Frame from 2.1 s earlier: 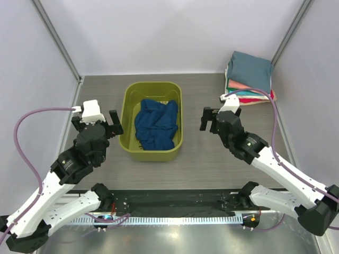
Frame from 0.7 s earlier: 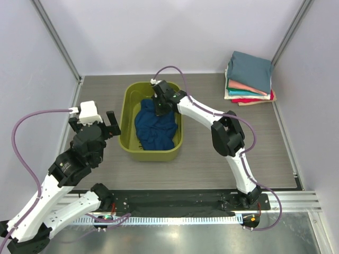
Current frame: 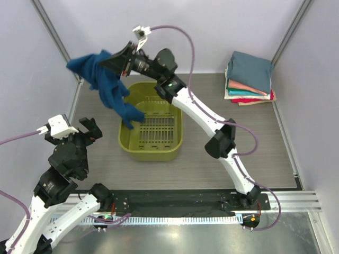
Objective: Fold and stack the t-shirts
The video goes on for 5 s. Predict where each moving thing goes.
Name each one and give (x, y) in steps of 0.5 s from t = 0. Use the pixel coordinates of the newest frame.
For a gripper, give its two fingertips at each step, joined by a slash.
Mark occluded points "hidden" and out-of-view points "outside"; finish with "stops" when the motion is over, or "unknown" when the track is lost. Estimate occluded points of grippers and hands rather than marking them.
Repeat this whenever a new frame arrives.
dark blue t-shirt: (106, 85) (108, 125) (108, 125) (108, 126) (110, 130) (119, 128) stops
olive green plastic basket: (151, 122) (151, 122) (151, 122) (153, 124) (167, 131) (211, 127) (234, 129) (241, 131) (259, 135) (290, 143) (290, 143)
robot's left gripper: (71, 126)/(93, 117) (74, 125)/(96, 116) (88, 121)/(110, 112) (101, 144)/(113, 129) (111, 134)/(111, 134) (106, 134)/(106, 134) (100, 131)/(109, 116) (94, 132)/(106, 120) (93, 133)/(106, 121) (93, 134)/(106, 121) (87, 133)/(101, 121)
robot's right gripper: (99, 64)/(101, 62) (124, 89)/(138, 83) (165, 100)/(183, 96) (173, 119)/(185, 116) (190, 120)/(191, 120) (243, 127)/(245, 127) (246, 94)/(270, 100) (178, 113)/(197, 113) (203, 131)/(221, 133) (214, 131)/(233, 136) (164, 131)/(181, 128)

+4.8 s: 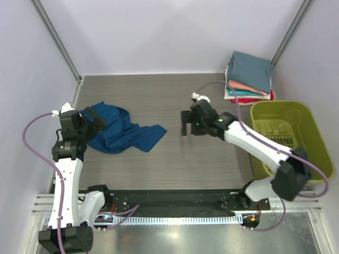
dark blue t-shirt: (118, 129) (118, 129) (118, 129) (121, 128) (172, 114) (180, 112) (180, 113) (180, 112) (163, 89) (156, 128) (155, 130)
robot's left gripper: (91, 132)/(104, 121) (85, 134)/(99, 121) (85, 134)/(98, 122) (86, 134)/(99, 122) (104, 132)/(117, 124) (134, 133)/(148, 127) (161, 122)/(173, 118) (171, 120)/(171, 120) (110, 57)/(110, 57) (96, 139)/(111, 127) (109, 132)/(120, 122)
robot's right gripper: (183, 131)/(201, 130) (157, 131)/(173, 128) (156, 133)/(165, 131) (163, 125)/(163, 125) (205, 101)/(205, 102) (199, 108)/(199, 108) (205, 103)/(205, 103) (207, 104)/(208, 104) (236, 66)/(236, 66) (227, 110)/(227, 110) (221, 122)/(221, 122)

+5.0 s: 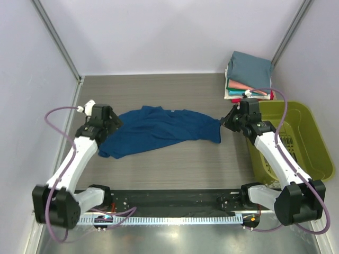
dark blue t-shirt: (155, 130) (155, 130) (155, 130) (155, 130) (155, 130) (154, 129) (155, 130) (156, 129) (155, 86) (153, 123) (153, 135)
robot's left gripper: (108, 132)/(119, 122) (133, 118)/(143, 111) (141, 122)/(146, 120) (138, 130)/(146, 127) (141, 124)/(141, 124) (131, 93)/(143, 87) (132, 133)/(144, 129) (139, 129)/(139, 129) (127, 55)/(127, 55) (103, 133)/(119, 123) (117, 143)/(127, 136)
robot's right gripper: (221, 122)/(221, 122) (217, 122)/(217, 122) (217, 122)/(217, 122) (217, 122)/(217, 122) (217, 122)/(217, 122) (215, 101)/(215, 101) (214, 111)/(214, 111) (214, 112)/(214, 112) (217, 70)/(217, 70) (220, 119)/(220, 119) (218, 130)/(218, 130)

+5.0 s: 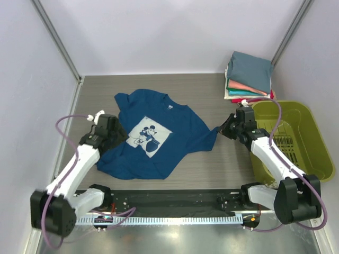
dark blue t-shirt: (153, 135) (153, 135) (153, 135) (154, 132) (165, 118) (199, 131) (168, 130) (159, 121) (158, 117) stops
robot's left gripper: (117, 143)/(127, 136) (136, 145)/(144, 142) (138, 147)/(141, 146) (134, 134)/(134, 134) (93, 106)/(93, 106) (54, 95)/(54, 95) (99, 86)/(103, 85) (102, 107)/(115, 102) (106, 140)/(116, 133) (96, 154)/(102, 144) (96, 152)/(101, 144)
robot's right gripper: (218, 130)/(218, 130) (217, 130)/(217, 130) (217, 130)/(217, 131) (219, 123)/(219, 124) (252, 89)/(252, 89) (311, 69)/(311, 69) (208, 64)/(212, 67) (198, 83)/(214, 90) (192, 122)/(207, 126) (199, 138)/(215, 143) (199, 148)/(214, 154)

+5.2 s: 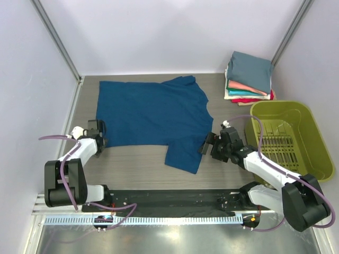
dark blue t-shirt: (158, 117) (158, 117) (158, 118) (158, 118) (158, 118) (159, 118) (158, 113) (157, 108) (156, 106) stops
robot's left gripper: (96, 152)/(100, 145) (96, 145)/(96, 145) (97, 143)/(97, 143) (98, 143)/(98, 143) (98, 143)/(98, 143) (106, 144)/(106, 144) (98, 127)/(98, 127) (100, 125)/(100, 125) (98, 116)/(98, 116) (96, 122)/(101, 111) (101, 142)/(106, 132)
robot's right gripper: (198, 151)/(212, 156) (188, 162)/(200, 166) (189, 169)/(194, 171) (182, 168)/(188, 170) (193, 168)/(193, 168) (206, 163)/(206, 163) (205, 130)/(205, 130) (203, 100)/(203, 100) (196, 84)/(196, 84) (195, 85)/(209, 88) (203, 119)/(216, 124)

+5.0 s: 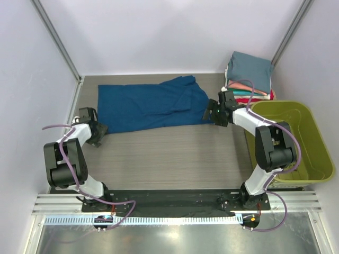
dark blue t-shirt: (155, 105) (155, 105) (155, 105) (156, 106) (157, 109) (161, 114) (165, 123) (167, 131) stops
robot's left gripper: (101, 143)/(106, 132) (99, 138)/(104, 127) (98, 135)/(102, 125) (101, 130)/(101, 130) (93, 109)/(93, 109) (102, 146)/(102, 146) (100, 147)/(100, 147) (95, 156)/(100, 139) (92, 143)/(101, 129) (97, 142)/(105, 129) (98, 142)/(106, 129)
robot's right gripper: (203, 118)/(216, 123) (204, 117)/(215, 122) (210, 120)/(211, 121) (209, 120)/(210, 120) (215, 90)/(215, 90) (221, 136)/(222, 137) (227, 143)/(228, 144) (224, 144)/(234, 154) (213, 109)/(226, 116) (198, 86)/(211, 90) (190, 82)/(202, 84)

